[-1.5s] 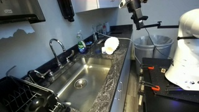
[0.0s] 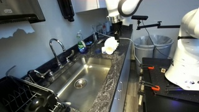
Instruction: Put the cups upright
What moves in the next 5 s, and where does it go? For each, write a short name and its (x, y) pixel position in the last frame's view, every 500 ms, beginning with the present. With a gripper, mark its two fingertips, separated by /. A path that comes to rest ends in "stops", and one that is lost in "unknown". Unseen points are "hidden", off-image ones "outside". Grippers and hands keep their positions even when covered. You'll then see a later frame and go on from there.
white cup: (110, 49) (110, 49) (110, 49) (110, 49) (110, 49) (110, 49) (110, 49) (110, 48) (111, 46) (111, 44) (112, 43)
gripper: (120, 36)/(118, 42) (119, 39)/(116, 46) (118, 40)/(115, 47) (118, 40)/(114, 46) (114, 41)/(111, 48) (112, 42)/(109, 49) (112, 42)/(109, 49) (112, 42)/(110, 48) (112, 43)/(111, 45) (113, 41)/(112, 41) (115, 40)/(114, 40)

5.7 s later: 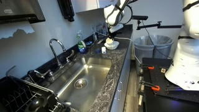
white fluted paper filter: (112, 45) (109, 46) (108, 47) (107, 47) (108, 47) (109, 48) stops
gripper: (113, 40)/(113, 40) (112, 41)/(112, 41) (110, 42)/(110, 42) (111, 42)/(110, 42) (111, 42)/(111, 42) (113, 42)/(112, 42) (115, 42)/(114, 42) (114, 42)/(113, 42) (113, 42)/(112, 42) (115, 41)/(110, 42) (115, 36)/(109, 38)

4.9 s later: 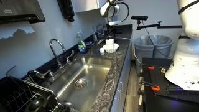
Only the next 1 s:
gripper: (115, 38)/(109, 39) (114, 33)/(109, 35) (115, 32)/(111, 36)

